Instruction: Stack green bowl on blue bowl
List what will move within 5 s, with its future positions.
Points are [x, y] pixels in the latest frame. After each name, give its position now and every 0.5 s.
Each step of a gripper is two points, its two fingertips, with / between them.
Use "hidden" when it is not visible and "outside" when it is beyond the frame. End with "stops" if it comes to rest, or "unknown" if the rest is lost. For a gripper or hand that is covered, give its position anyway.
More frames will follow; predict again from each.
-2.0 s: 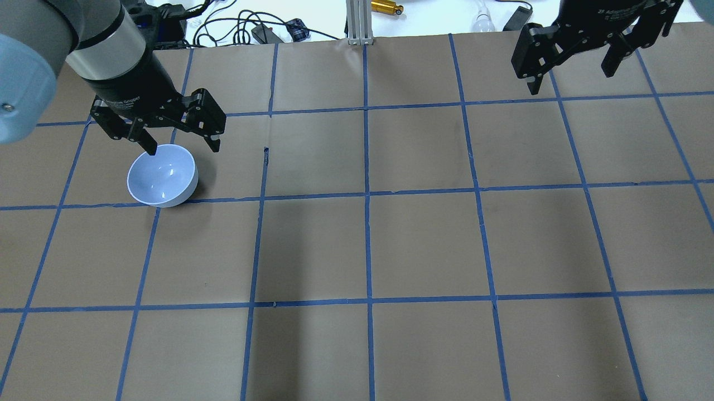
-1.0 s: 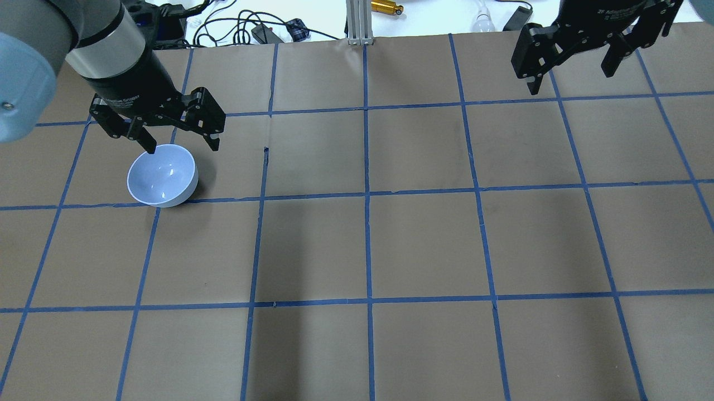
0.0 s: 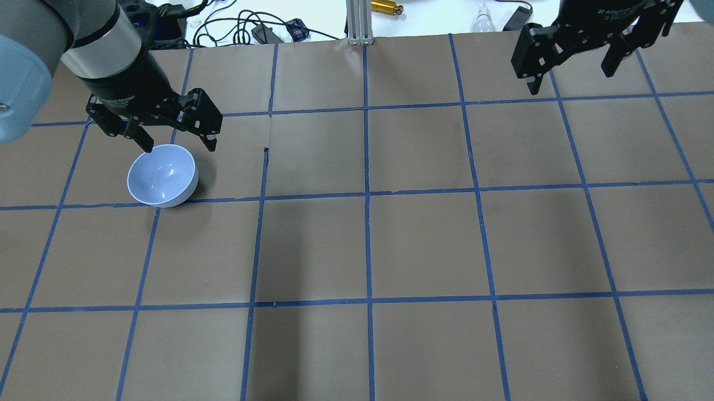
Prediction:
robot's left gripper: [154, 148]/[212, 147] [109, 138]/[163, 144] [48, 138]/[99, 152] outside/[37, 170] outside outside outside outside outside outside outside

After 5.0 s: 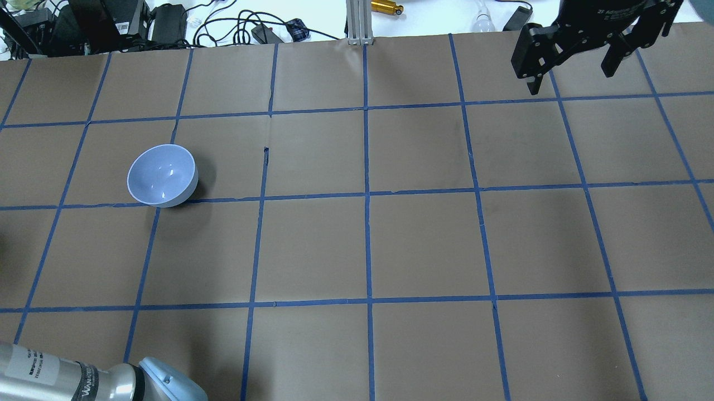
green bowl: hidden hidden hidden hidden hidden hidden hidden hidden [58, 101] [115, 118] [140, 143]
robot's left gripper: outside outside outside outside outside outside outside outside [49, 138]/[49, 141] [130, 147]/[131, 149] [152, 169]/[153, 171]

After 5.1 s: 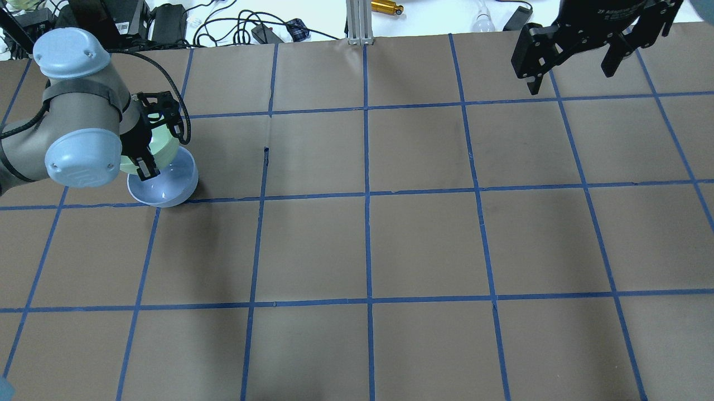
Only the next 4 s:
green bowl: [144, 148] [150, 159] [152, 163] [157, 173] stops
robot's left gripper: [154, 173]/[155, 175] [159, 186]/[160, 189] [160, 190]/[160, 192] [155, 178]/[164, 202] [147, 163]/[173, 191] [156, 150]/[200, 162] [164, 150]/[216, 149] [175, 156]/[232, 155] [175, 159]/[231, 159]

